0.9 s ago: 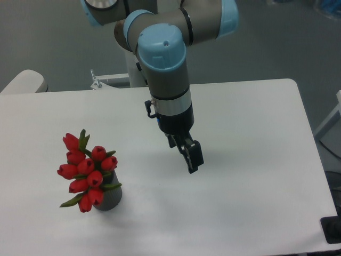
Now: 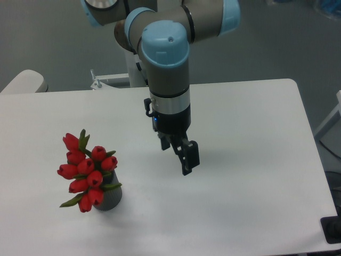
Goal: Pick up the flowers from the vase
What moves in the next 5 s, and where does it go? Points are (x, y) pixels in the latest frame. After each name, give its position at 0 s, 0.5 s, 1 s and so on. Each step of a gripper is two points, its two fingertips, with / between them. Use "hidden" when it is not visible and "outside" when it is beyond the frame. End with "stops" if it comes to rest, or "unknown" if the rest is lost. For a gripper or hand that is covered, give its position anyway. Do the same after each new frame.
black two-finger gripper: (186, 173)/(165, 149) (174, 169)/(148, 146) (162, 165)/(132, 144) (150, 168)/(120, 145) (133, 176)/(106, 149) (123, 180)/(98, 151) (114, 181)/(92, 152) (108, 177)/(94, 157) (105, 172)/(97, 162) (104, 171)/(99, 164) (106, 165)/(101, 159)

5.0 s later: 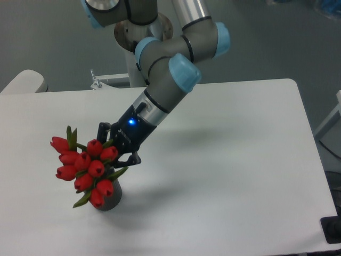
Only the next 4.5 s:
red tulip bouquet: (88, 167) (84, 153) (85, 134) (96, 114) (131, 115) (179, 137) (201, 148) (197, 154) (196, 157) (193, 160)
black two-finger gripper: (106, 165)/(101, 159) (102, 151)/(97, 145) (102, 134)/(97, 127) (113, 116)/(107, 110) (146, 116)/(139, 110) (190, 135)/(182, 131) (210, 145)/(202, 141) (207, 149)/(199, 145) (206, 152)/(198, 148) (203, 154)/(195, 150)

